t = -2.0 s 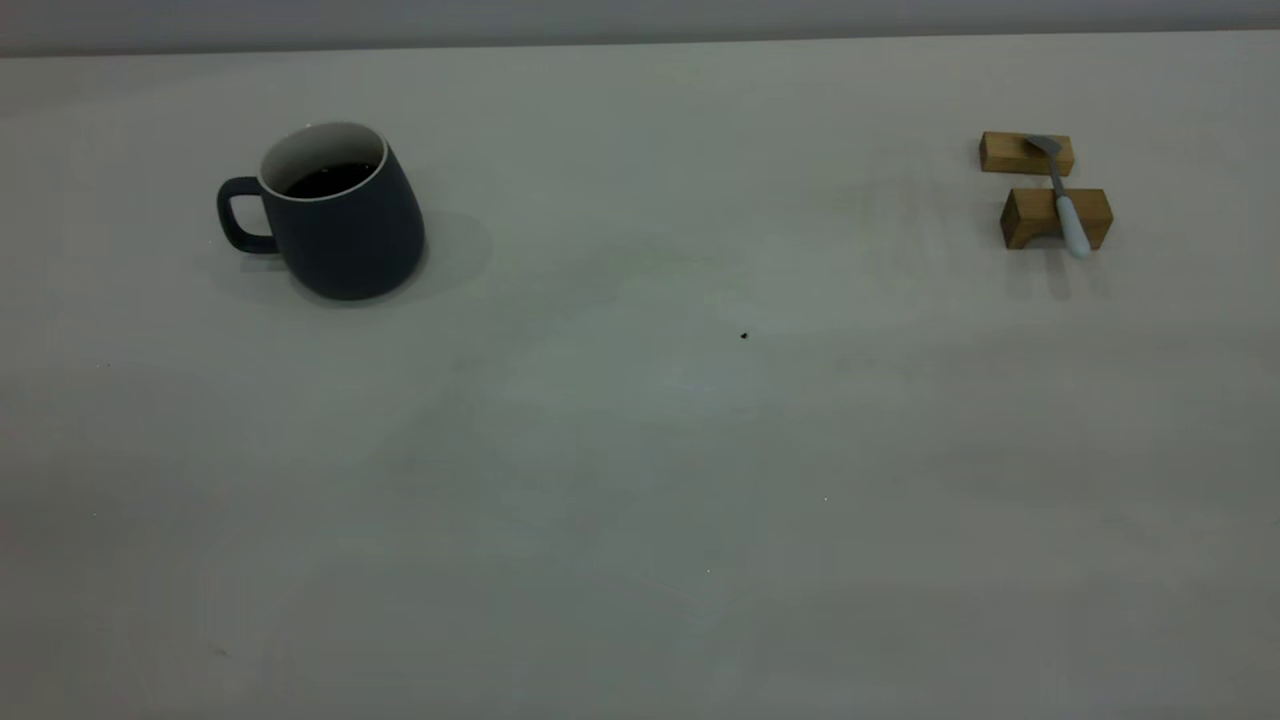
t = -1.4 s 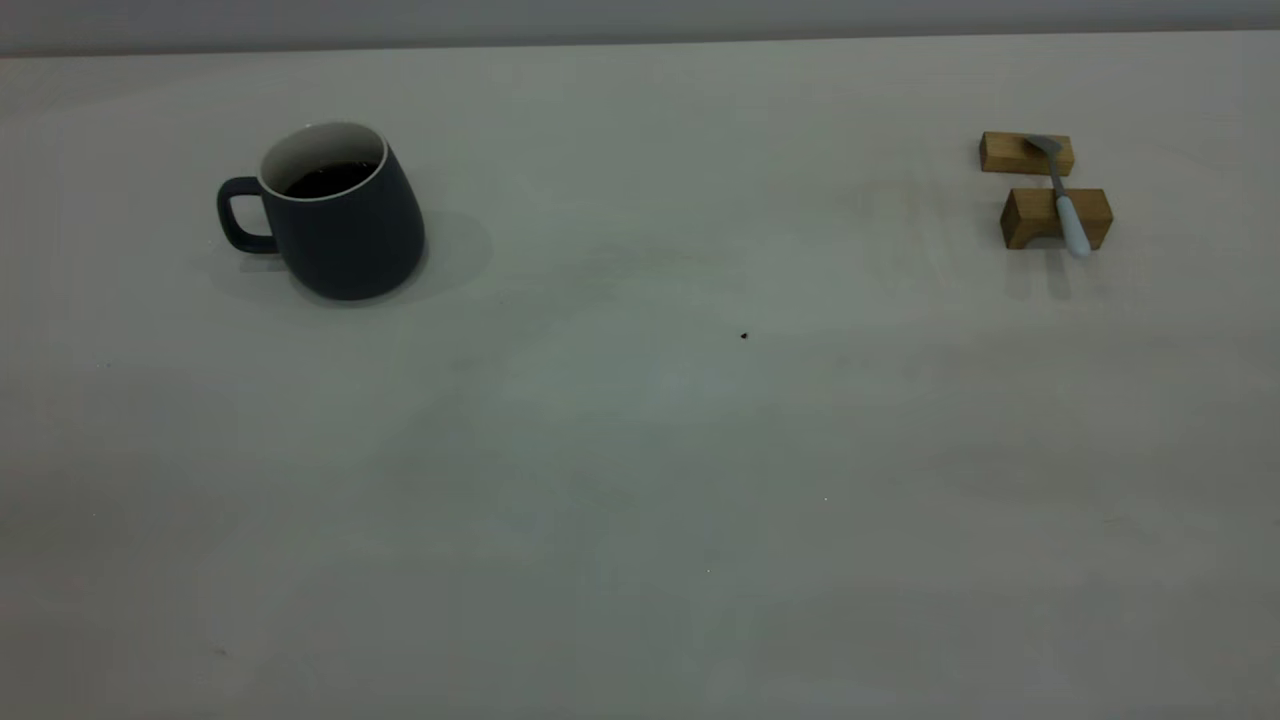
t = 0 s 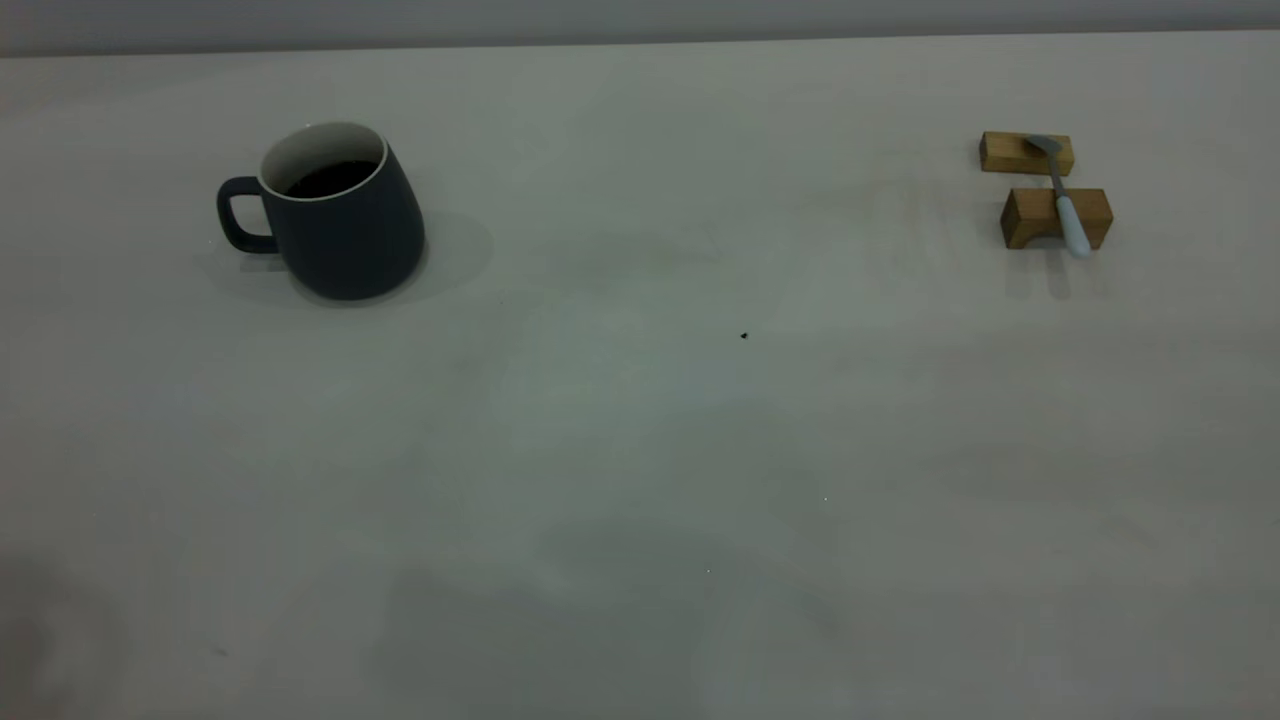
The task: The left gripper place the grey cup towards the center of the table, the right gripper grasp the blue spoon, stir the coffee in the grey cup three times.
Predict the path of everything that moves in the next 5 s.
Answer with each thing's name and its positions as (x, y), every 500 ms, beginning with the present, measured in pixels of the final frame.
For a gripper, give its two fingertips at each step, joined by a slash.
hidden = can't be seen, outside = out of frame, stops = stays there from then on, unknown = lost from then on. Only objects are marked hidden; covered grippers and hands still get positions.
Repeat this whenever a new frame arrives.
dark grey coffee cup: (334, 210) (334, 210) (334, 210) (334, 210) (334, 210) (336, 210) (378, 218) (502, 220) (606, 226) (631, 229) (644, 230)
robot's left gripper: outside outside (76, 55)/(91, 125) (198, 114)/(192, 178) (245, 150)/(236, 211) (250, 185)/(247, 212) (294, 205)/(295, 225) (423, 195)/(425, 216) (527, 201)/(528, 224) (566, 208)/(566, 231) (571, 191)/(571, 259)

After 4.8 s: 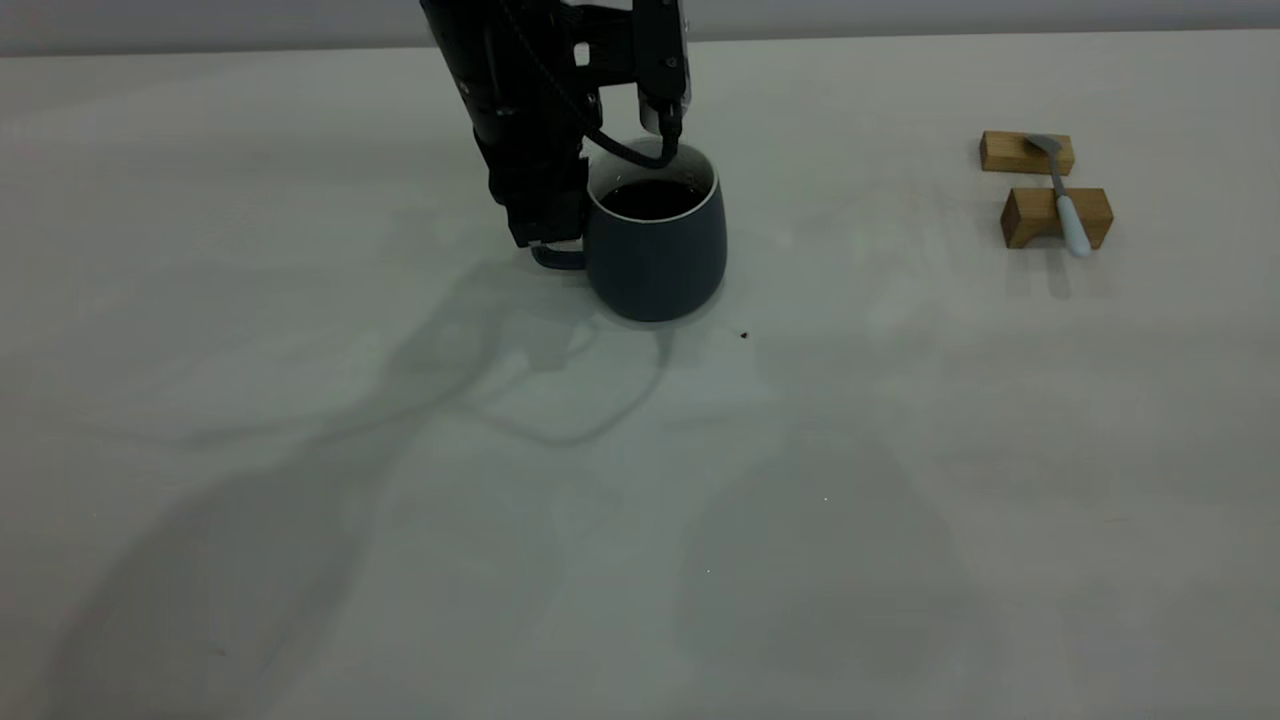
robot's left gripper: (568, 205)/(568, 235) (561, 102)/(569, 179) outside outside outside outside outside outside outside stops

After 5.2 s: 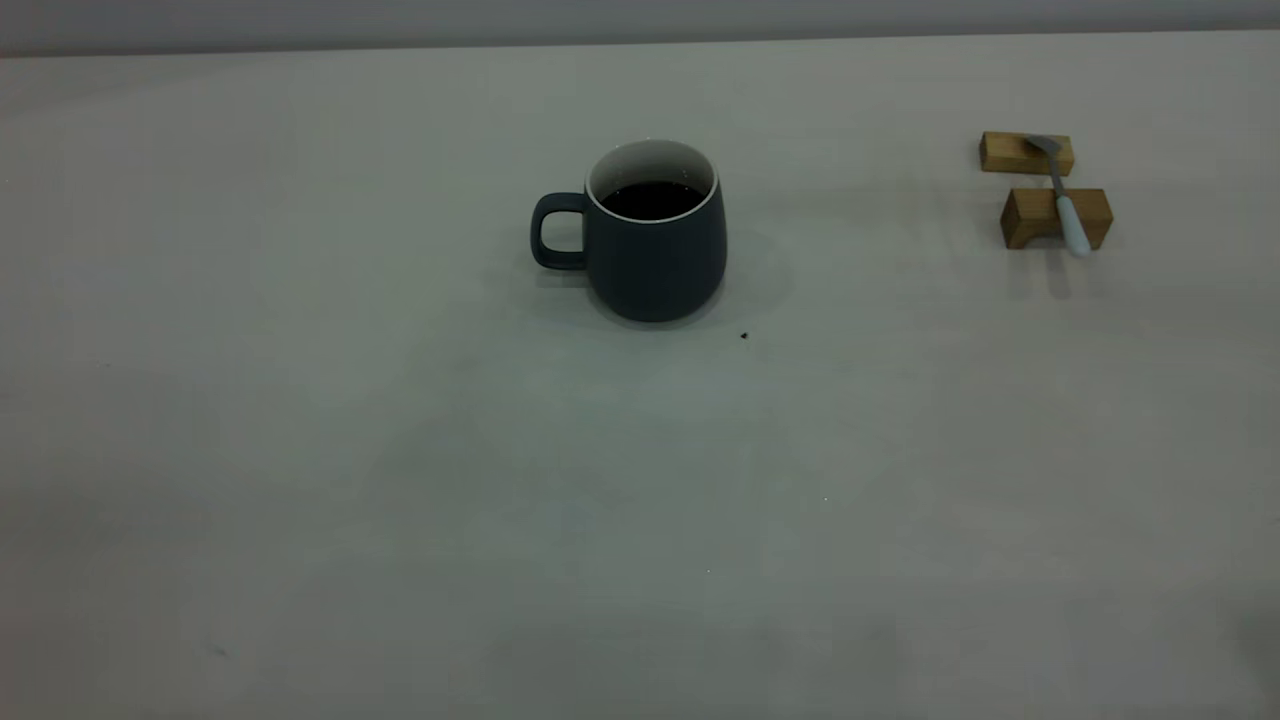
spoon with light blue handle: (1062, 196) (1062, 196) (1062, 196) (1062, 196) (1062, 196) (1069, 196) (1051, 89) hidden hidden (620, 11) (587, 47)
robot's right gripper: outside outside (1163, 206)/(1266, 195) (1084, 239)/(1168, 226) (1051, 256)/(1127, 240) (1057, 259)/(1107, 247) (1086, 172)/(1104, 169) outside outside outside outside

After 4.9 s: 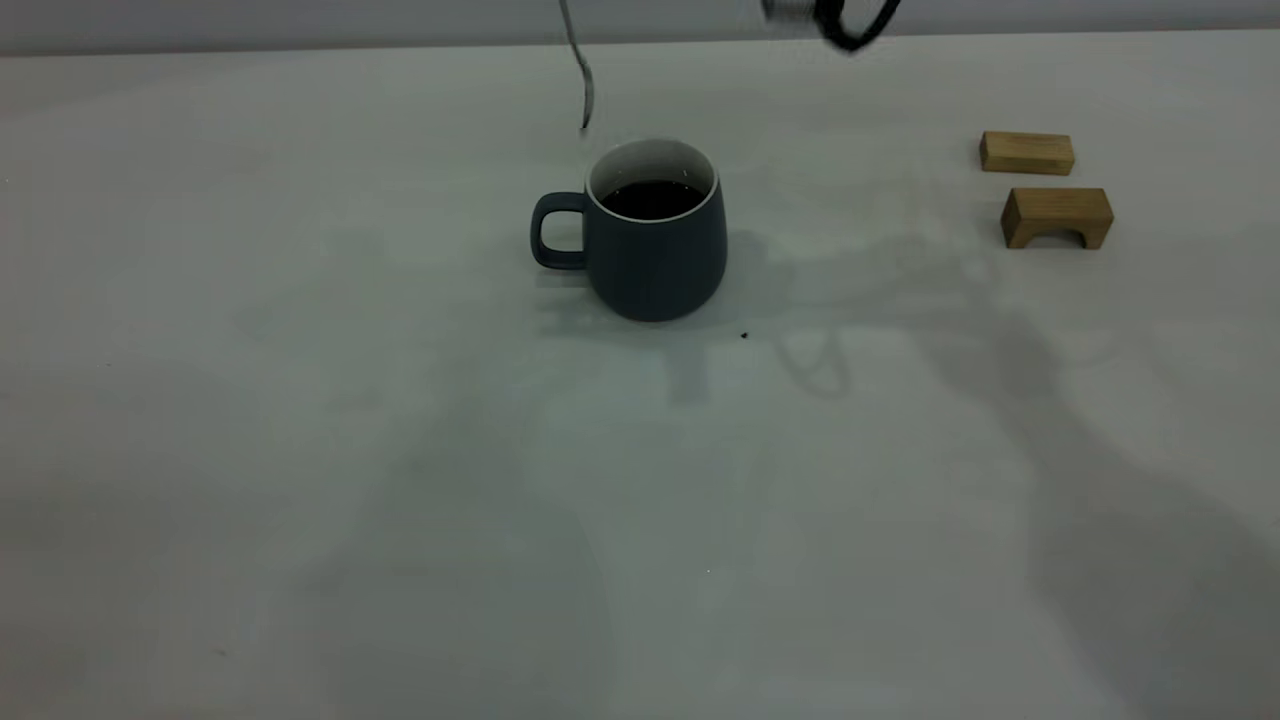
spoon with light blue handle: (572, 38) (634, 76) (644, 115) (663, 138) (648, 134) (634, 137) (637, 156) (645, 167) (657, 158) (664, 176) (656, 176)
robot's right gripper: outside outside/(597, 6) (603, 46)/(602, 61) (622, 78)/(622, 95) (625, 90)/(624, 102) (593, 79)/(592, 96) (641, 107)/(642, 124) (589, 94)/(588, 109) (645, 99)/(646, 117) (598, 111)/(597, 124) (605, 115)/(606, 133)

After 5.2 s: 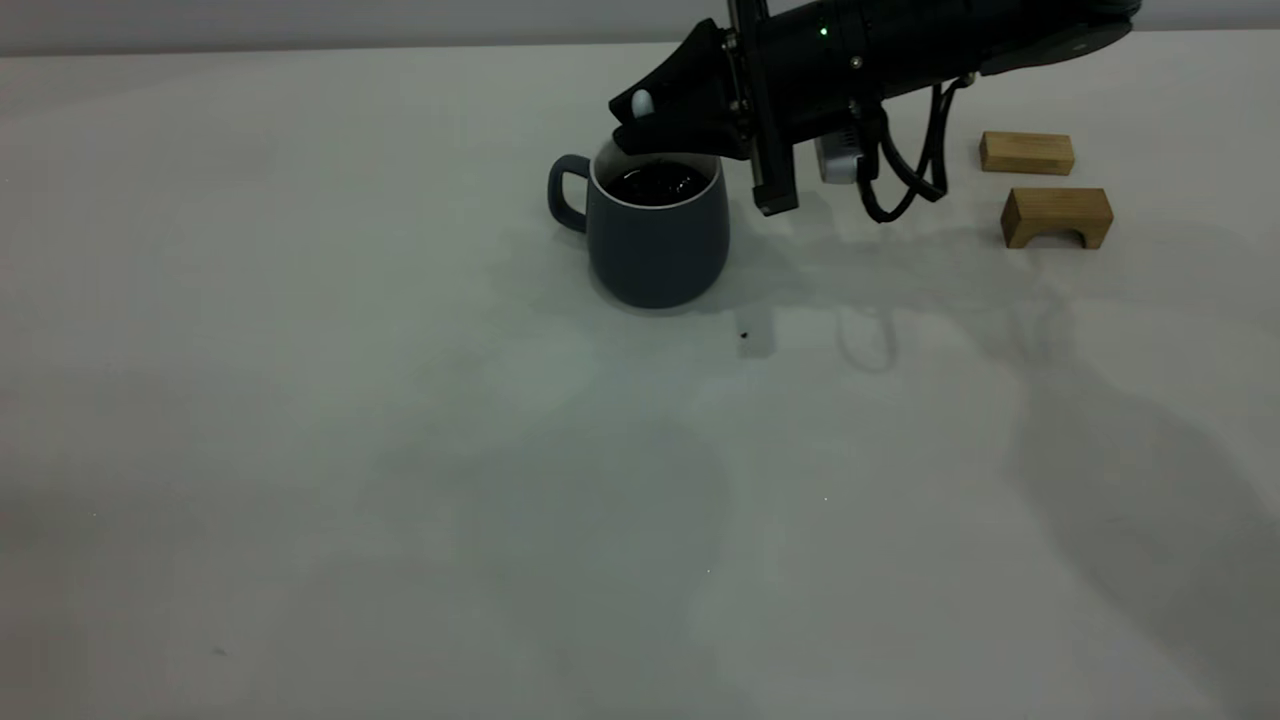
spoon with light blue handle: (652, 176) (655, 185) (659, 201) (660, 217) stops
robot's right gripper: (622, 118)/(624, 137) (632, 131)/(636, 149) (630, 120)/(641, 175) (611, 92)/(653, 196) outside/(824, 9) outside outside outside outside outside outside

